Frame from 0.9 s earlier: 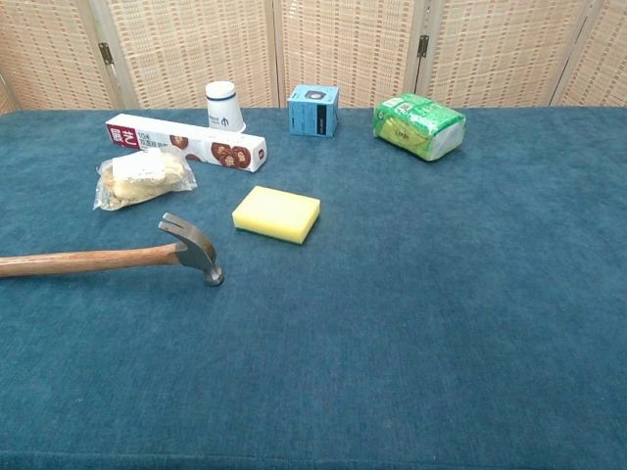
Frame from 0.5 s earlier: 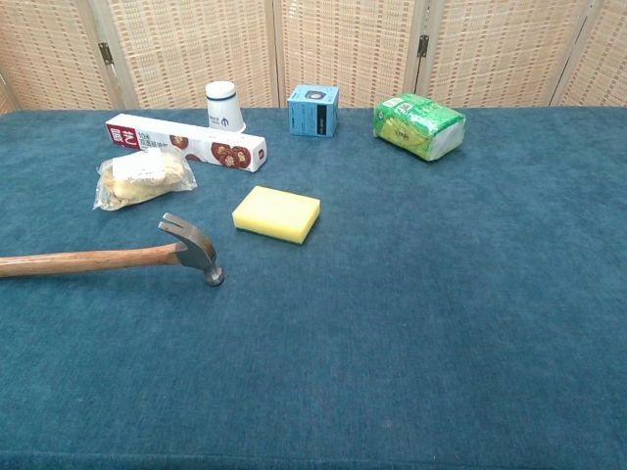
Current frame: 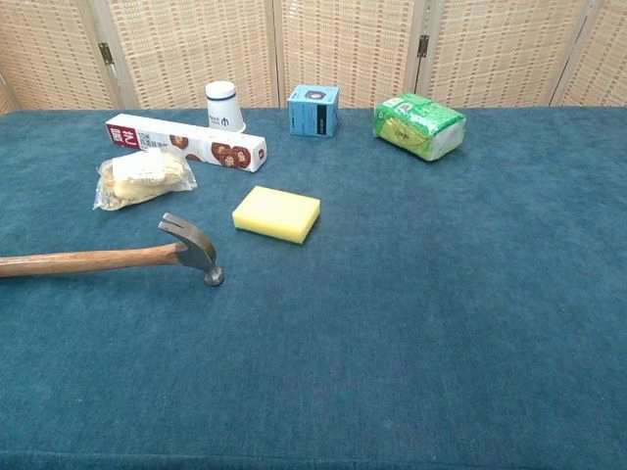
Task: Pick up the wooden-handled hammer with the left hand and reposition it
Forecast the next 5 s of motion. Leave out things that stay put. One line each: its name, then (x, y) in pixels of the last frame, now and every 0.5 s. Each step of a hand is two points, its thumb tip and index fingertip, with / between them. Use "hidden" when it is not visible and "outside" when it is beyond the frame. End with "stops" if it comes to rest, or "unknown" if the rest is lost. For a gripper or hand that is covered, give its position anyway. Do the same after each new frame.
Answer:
wooden-handled claw hammer: (123, 256) (123, 256) (123, 256) (123, 256) (123, 256) (123, 257) (126, 237) (139, 180) (188, 128) (188, 157) (188, 145)
left robot hand: outside (54, 271)/(106, 190) (111, 290)/(152, 226) (130, 284)/(162, 241) (131, 276)/(157, 247) (132, 268)/(149, 252) (132, 245)/(147, 233) (143, 189)/(160, 177) (191, 138)/(208, 121) (208, 166)/(223, 156) (203, 153)/(218, 141)

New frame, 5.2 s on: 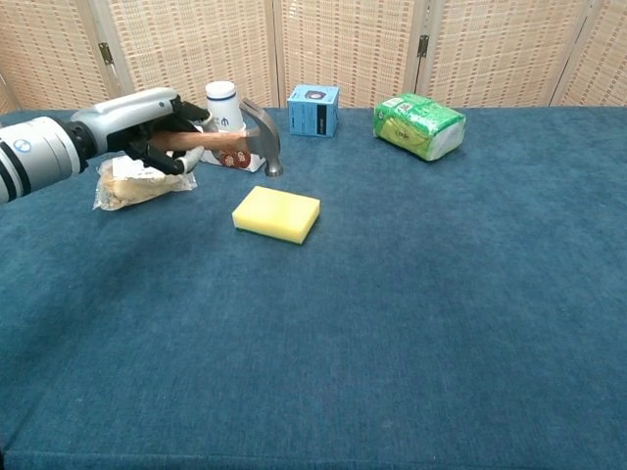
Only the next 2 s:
wooden-handled claw hammer: (188, 140) (186, 169) (151, 174) (144, 243) (148, 280)
left robot hand: (202, 148)/(216, 135) (207, 179)/(221, 168) (172, 183)/(193, 172) (143, 232)/(181, 182) (74, 218)/(109, 137)

